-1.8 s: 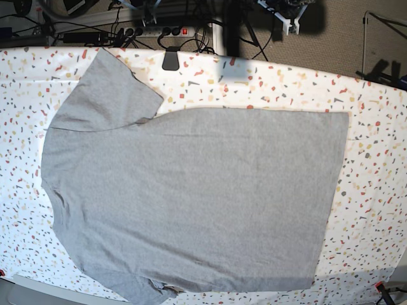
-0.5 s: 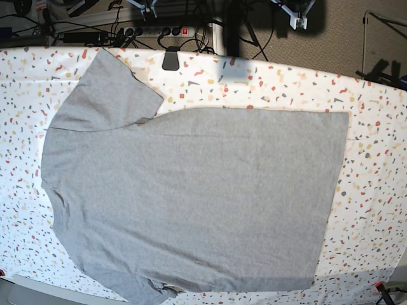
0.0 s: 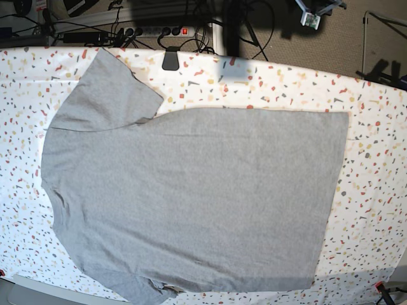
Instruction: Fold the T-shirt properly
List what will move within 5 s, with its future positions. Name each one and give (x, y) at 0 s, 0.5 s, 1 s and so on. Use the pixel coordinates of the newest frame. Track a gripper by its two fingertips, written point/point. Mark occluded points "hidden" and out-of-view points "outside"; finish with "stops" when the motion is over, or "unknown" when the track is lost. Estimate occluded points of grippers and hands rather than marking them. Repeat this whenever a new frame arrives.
grey T-shirt: (186, 189) (186, 189) (186, 189) (186, 189) (186, 189) (186, 189) (186, 189) (186, 189) (186, 189) (185, 187) (183, 171)
robot's left gripper: (308, 18)/(293, 13) (348, 60)/(332, 48) (343, 114)/(330, 98) (340, 131)/(332, 115) (334, 122)/(334, 120) (331, 117)/(331, 115) (329, 116)/(328, 115) (329, 116)/(328, 115) (329, 116)/(328, 115) (324, 115)/(323, 113) (337, 114)/(337, 113)
robot's right gripper: outside outside/(102, 2) (83, 44)/(76, 50) (71, 65)/(64, 71) (76, 77)/(70, 83) (77, 83)/(68, 96) (72, 82)/(64, 95) (81, 87)/(75, 100) (101, 83)/(97, 96) (98, 96)/(98, 97) (83, 75)/(82, 76)

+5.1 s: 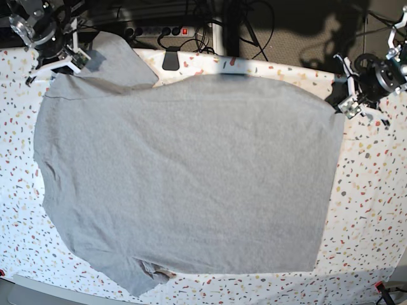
grey T-shirt: (182, 166) (180, 156) (179, 164) (177, 177) (176, 181) (176, 182) (176, 182) (176, 182) (176, 182) (176, 182) (179, 166)
robot's left gripper: (337, 110)/(336, 109) (356, 90)/(355, 89) (356, 122)/(355, 121) (347, 152)/(346, 152) (354, 161)/(346, 156) (359, 157)/(347, 145) (336, 124)/(326, 110) (331, 118)/(329, 115) (330, 116)/(329, 115) (330, 116)/(329, 115) (334, 108)/(333, 107)
robot's right gripper: (78, 69)/(78, 70) (68, 43)/(67, 44) (63, 99)/(62, 100) (82, 138)/(81, 138) (89, 142)/(83, 146) (86, 142)/(73, 151) (93, 129)/(79, 138) (94, 105)/(80, 115) (89, 90)/(70, 106) (80, 91)/(63, 107) (52, 89)/(51, 90)

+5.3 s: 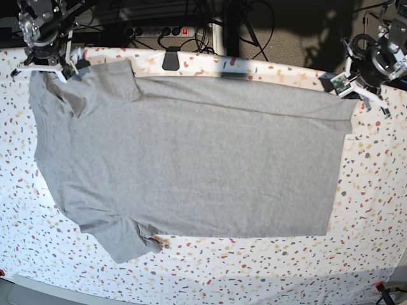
grey T-shirt: (182, 155) (182, 150) (182, 144) (182, 139) stops
robot's left gripper: (345, 97)/(345, 96) (350, 85)/(350, 84) (364, 129)/(352, 109) (360, 182)/(345, 174) (352, 205)/(337, 205) (338, 198)/(324, 198) (340, 196)/(325, 196) (327, 192)/(314, 190) (316, 191)/(315, 190) (310, 194)/(310, 194) (302, 196)/(302, 196)
robot's right gripper: (54, 70)/(53, 71) (52, 51)/(51, 52) (65, 65)/(46, 78) (71, 111)/(51, 118) (69, 120)/(50, 126) (68, 118)/(49, 124) (69, 118)/(49, 125) (66, 136)/(46, 142) (66, 145)/(46, 151) (47, 194)/(29, 195) (58, 194)/(42, 194)

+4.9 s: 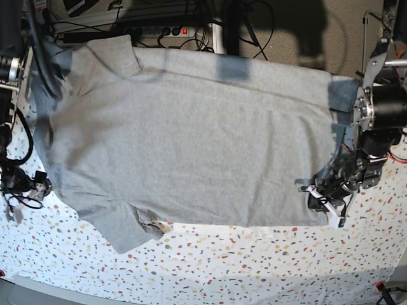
grey T-shirt: (182, 139) (182, 140) (182, 141) (182, 142) (182, 143) (183, 143) (183, 143) (183, 138) (184, 126) (184, 113) (182, 104)
robot's left gripper: (303, 195)/(303, 195) (301, 196)/(301, 196) (301, 196)/(301, 196) (298, 200)/(297, 200) (299, 220)/(299, 220) (304, 219)/(303, 219) (304, 214)/(303, 214) (303, 204)/(302, 204) (328, 219)/(327, 219) (325, 189)/(324, 189) (333, 153)/(332, 153)
robot's right gripper: (53, 199)/(38, 197) (70, 202)/(54, 205) (65, 186)/(49, 188) (62, 188)/(62, 188) (64, 198)/(63, 198) (71, 201)/(70, 201) (78, 199)/(77, 199) (54, 188)/(53, 188) (50, 185)/(49, 185) (18, 153)/(17, 153) (23, 114)/(22, 114)

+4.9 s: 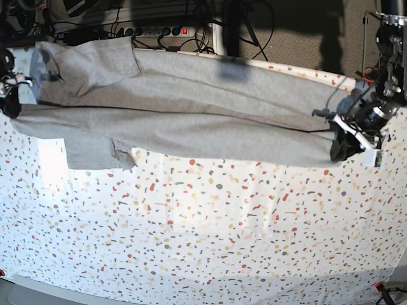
grey T-shirt: (182, 104) (182, 102) (182, 96) (183, 96) (184, 96) (184, 96) (184, 96) (185, 96) stops
robot's left gripper: (333, 157)/(332, 157) (335, 141)/(335, 141) (355, 147)/(355, 147) (366, 139)/(348, 133) (367, 141)/(349, 135) (361, 142)/(343, 137) (361, 142)/(343, 137) (357, 142)/(338, 138) (352, 141)/(333, 137) (352, 142)/(333, 137) (359, 144)/(340, 140)
robot's right gripper: (16, 123)/(15, 123) (32, 102)/(31, 102) (23, 103)/(22, 102) (36, 105)/(17, 104) (96, 158)/(75, 161) (99, 166)/(80, 167) (92, 159)/(90, 160) (79, 168)/(77, 168) (107, 136)/(106, 136) (138, 104)/(137, 105) (153, 99)/(138, 106)

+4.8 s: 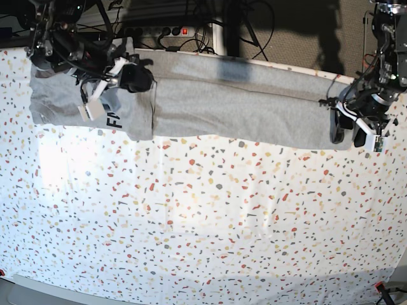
grey T-shirt: (187, 95) (187, 95) (187, 95) (191, 97) (212, 106) (219, 106) (206, 103) (204, 103) (203, 102) (199, 104) (188, 113)
robot's left gripper: (352, 143)/(333, 139) (371, 140)/(353, 136) (347, 114)/(334, 112) (337, 109)/(335, 108) (378, 151)/(377, 151) (342, 141)/(341, 140) (304, 138)/(290, 128) (317, 148)/(301, 138) stops
robot's right gripper: (147, 95)/(145, 96) (134, 130)/(119, 137) (130, 132)/(116, 138) (130, 132)/(116, 138) (126, 136)/(111, 142) (120, 139)/(104, 144) (120, 139)/(104, 145) (112, 113)/(97, 118) (97, 90)/(84, 92) (115, 92)/(107, 92) (73, 137)/(72, 137)

